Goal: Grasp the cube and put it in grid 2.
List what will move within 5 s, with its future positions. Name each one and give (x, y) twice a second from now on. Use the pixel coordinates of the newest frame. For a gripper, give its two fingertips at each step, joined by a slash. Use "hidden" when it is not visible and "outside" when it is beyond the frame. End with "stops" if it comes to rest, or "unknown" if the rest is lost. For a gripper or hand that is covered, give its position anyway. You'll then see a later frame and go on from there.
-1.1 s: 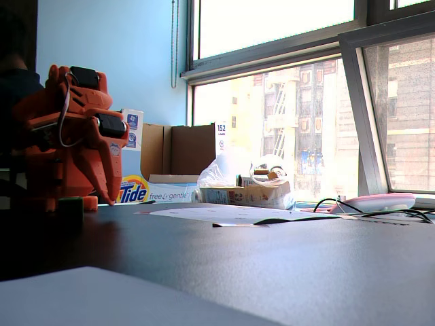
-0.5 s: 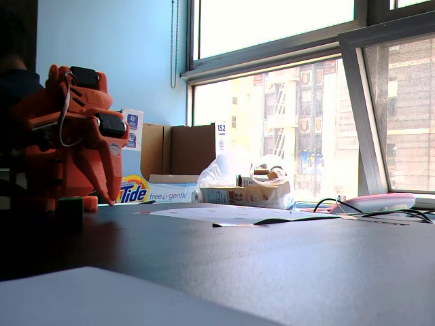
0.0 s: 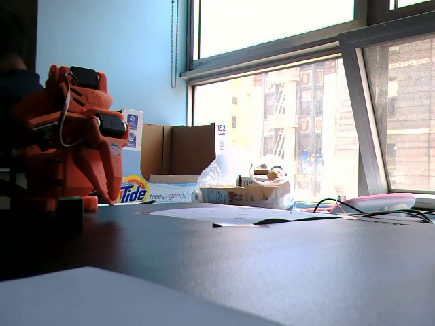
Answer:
green cube: (71, 211) (71, 211) (71, 211) (71, 211) (71, 211) (71, 210) (71, 209) (81, 181) (172, 104) (242, 125) (259, 159)
orange robot gripper: (112, 205)/(114, 200) (110, 203)/(113, 199) (98, 200)/(101, 196) (86, 197)/(90, 194) (76, 197)/(79, 195) (71, 205)/(71, 205) (66, 207)/(63, 211) (75, 180)/(73, 181) (158, 104)/(175, 98) (228, 126)/(251, 122) (246, 159)/(268, 158)

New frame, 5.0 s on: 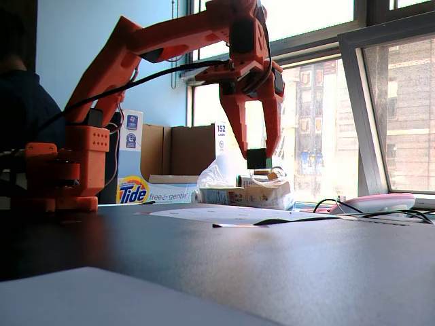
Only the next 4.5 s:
green cube: (259, 159) (261, 181) (263, 194) (266, 203) (268, 207) stops
orange robot gripper: (246, 159)/(268, 158) (248, 180)/(270, 181) (250, 192)/(273, 194) (252, 201)/(278, 202) (250, 201)/(298, 202) (247, 163)/(305, 149) (175, 50)/(209, 0) (124, 108)/(158, 52) (113, 198)/(150, 156) (105, 212)/(116, 203)

